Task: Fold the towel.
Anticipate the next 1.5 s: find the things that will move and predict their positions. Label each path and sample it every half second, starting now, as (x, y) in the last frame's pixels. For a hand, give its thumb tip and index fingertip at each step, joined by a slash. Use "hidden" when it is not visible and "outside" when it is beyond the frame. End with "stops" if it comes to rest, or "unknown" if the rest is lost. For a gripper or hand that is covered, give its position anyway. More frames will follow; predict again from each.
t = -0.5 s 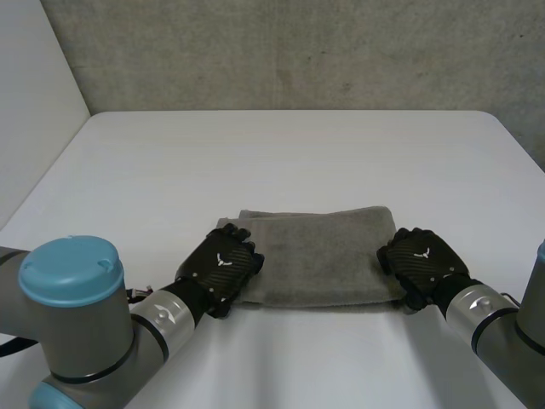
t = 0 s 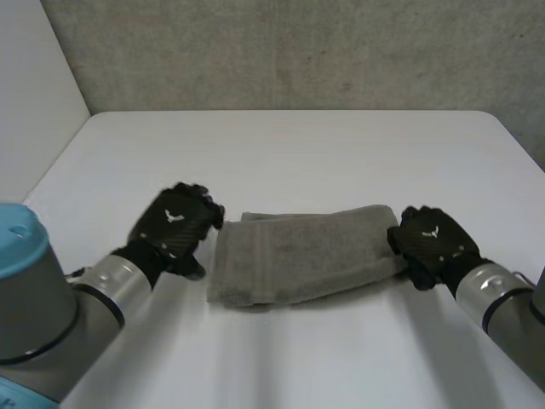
gray towel: (302, 256) (260, 258) (262, 262) (262, 262)
left black robot hand: (201, 273)/(220, 225) (160, 228)/(168, 164) (202, 216)/(212, 149) (242, 298)/(253, 239)
right black robot hand: (407, 273)/(395, 250) (218, 279)/(197, 260) (295, 260)/(254, 176) (300, 290)/(286, 226)

